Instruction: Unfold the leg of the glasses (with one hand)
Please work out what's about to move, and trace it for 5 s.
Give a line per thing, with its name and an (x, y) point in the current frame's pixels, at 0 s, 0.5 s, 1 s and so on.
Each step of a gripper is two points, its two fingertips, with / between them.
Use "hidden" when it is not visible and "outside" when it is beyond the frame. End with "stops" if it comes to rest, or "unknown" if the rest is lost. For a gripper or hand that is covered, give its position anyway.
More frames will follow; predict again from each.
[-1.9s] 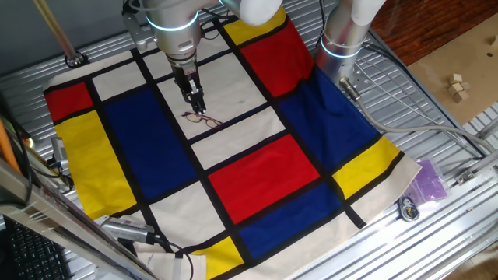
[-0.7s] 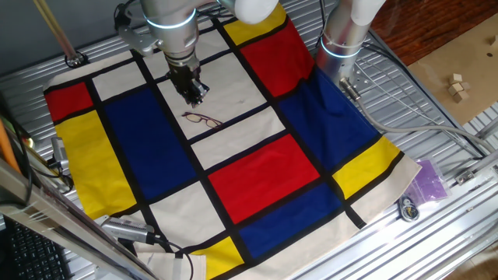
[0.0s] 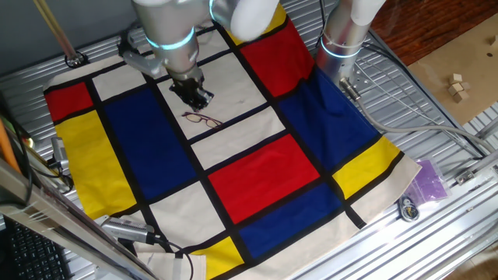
gripper: (198, 111)/(198, 111) (201, 116)/(201, 116) (202, 118)/(202, 118) (202, 118)/(202, 118) (202, 118)/(202, 118) (202, 117)/(202, 117) (202, 117)/(202, 117) (202, 117)/(202, 117) (201, 118)/(201, 118) (202, 117)/(202, 117) (205, 117)/(205, 117)

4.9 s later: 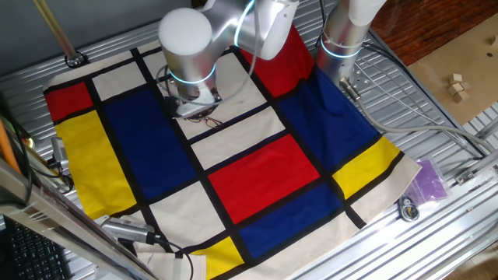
gripper: (204, 117)/(204, 117) (212, 115)/(212, 115) (216, 114)/(216, 114) (214, 117)/(214, 117) stops

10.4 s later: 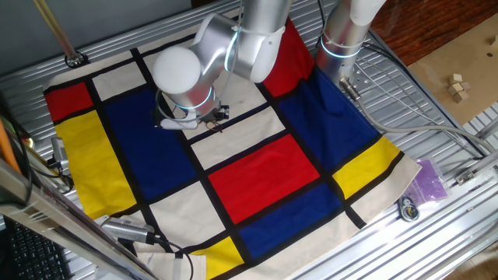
gripper: (215, 119)/(215, 119) (218, 117)/(218, 117) (219, 120)/(219, 120) (217, 122)/(217, 122) (215, 124)/(215, 124) (216, 122)/(216, 122) (211, 121)/(211, 121) (205, 120)/(205, 120) (202, 118)/(202, 118) (202, 115)/(196, 118) (201, 116)/(196, 118)

